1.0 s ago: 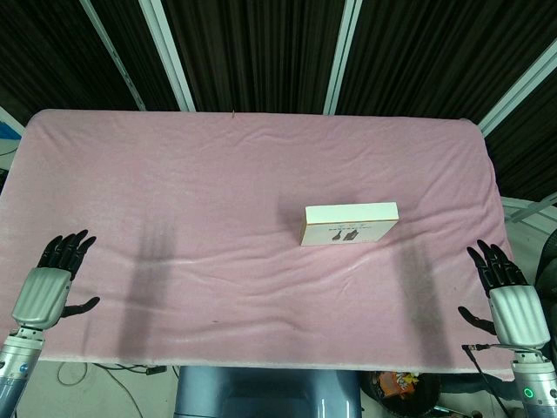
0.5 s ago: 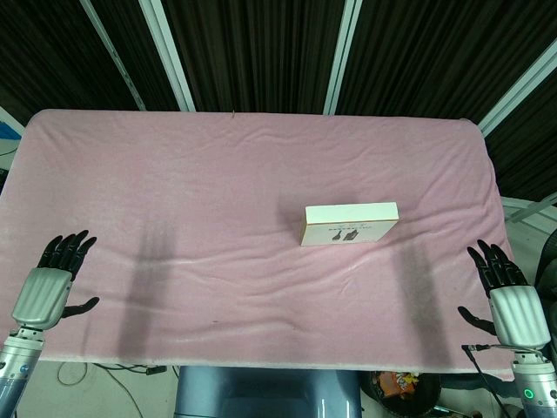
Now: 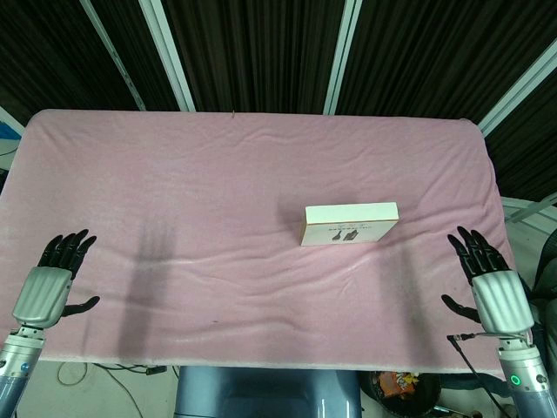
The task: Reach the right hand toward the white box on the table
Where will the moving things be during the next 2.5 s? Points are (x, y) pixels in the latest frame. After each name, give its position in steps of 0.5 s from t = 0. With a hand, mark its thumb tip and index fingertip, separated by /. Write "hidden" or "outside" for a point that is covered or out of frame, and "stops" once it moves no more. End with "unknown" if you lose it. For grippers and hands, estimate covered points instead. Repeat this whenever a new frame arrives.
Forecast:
white cardboard box: (349, 224) (349, 224) (349, 224) (348, 230) (355, 239) (364, 250)
right robot hand: (442, 296)/(448, 235) (386, 256)/(369, 195) (348, 238)/(320, 185) (336, 239)/(326, 211) (352, 248)/(353, 217) (372, 260)/(386, 226)

